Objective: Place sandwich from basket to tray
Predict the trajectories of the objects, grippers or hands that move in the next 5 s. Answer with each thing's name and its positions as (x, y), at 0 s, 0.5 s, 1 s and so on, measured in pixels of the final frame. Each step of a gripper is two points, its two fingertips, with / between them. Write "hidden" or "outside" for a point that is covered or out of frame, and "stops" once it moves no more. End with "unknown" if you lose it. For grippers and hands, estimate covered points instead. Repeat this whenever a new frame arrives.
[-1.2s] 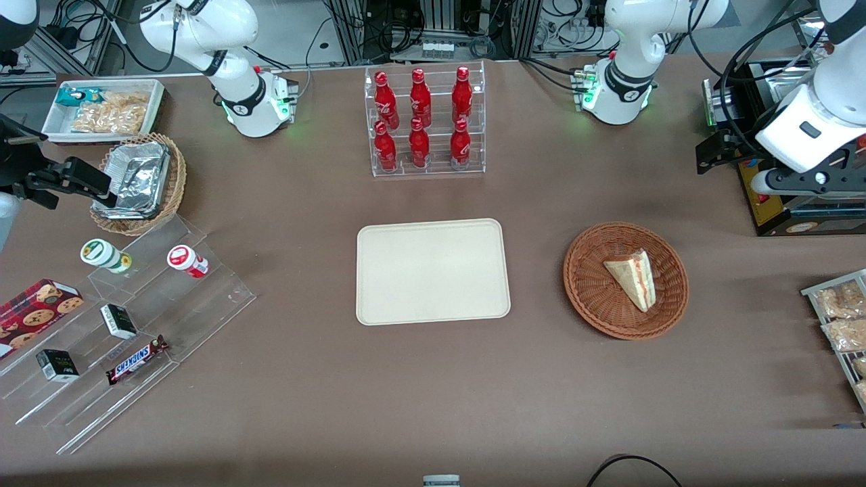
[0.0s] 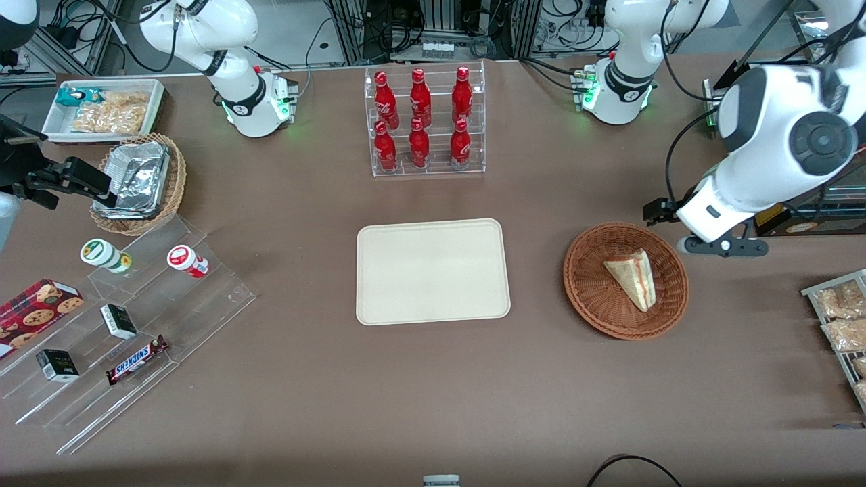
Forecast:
triangular sandwich: (633, 279) (633, 279) (633, 279) (633, 279) (633, 279) (633, 279) (633, 279) (624, 277) (574, 270) (508, 272) (460, 273)
gripper: (651, 222)/(696, 224) (637, 233)/(679, 235) (632, 241)/(671, 237) (629, 258)/(660, 241) (626, 266)/(653, 245) (623, 278)/(648, 255) (621, 277)/(641, 260) (625, 270)/(632, 265) (575, 255)/(581, 253) (501, 251)/(507, 250) (452, 257)/(458, 255)

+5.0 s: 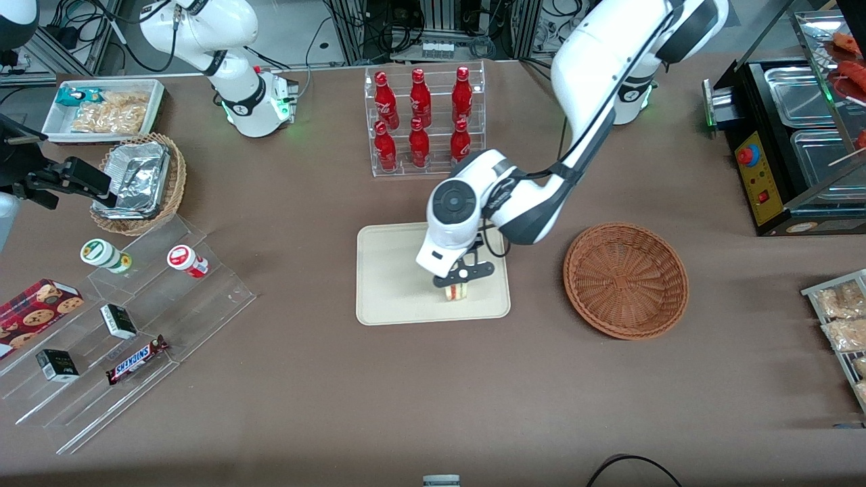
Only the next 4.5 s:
triangular sandwich: (456, 273) (437, 270) stops
gripper: (450, 257)/(456, 256) (434, 255)/(440, 254) (431, 256)/(436, 255) (420, 257)/(443, 252) (411, 249)/(450, 240) (453, 242)/(494, 230) (534, 239)/(577, 231) (627, 212)/(675, 209) (679, 190)/(731, 191) (721, 187)/(778, 189)

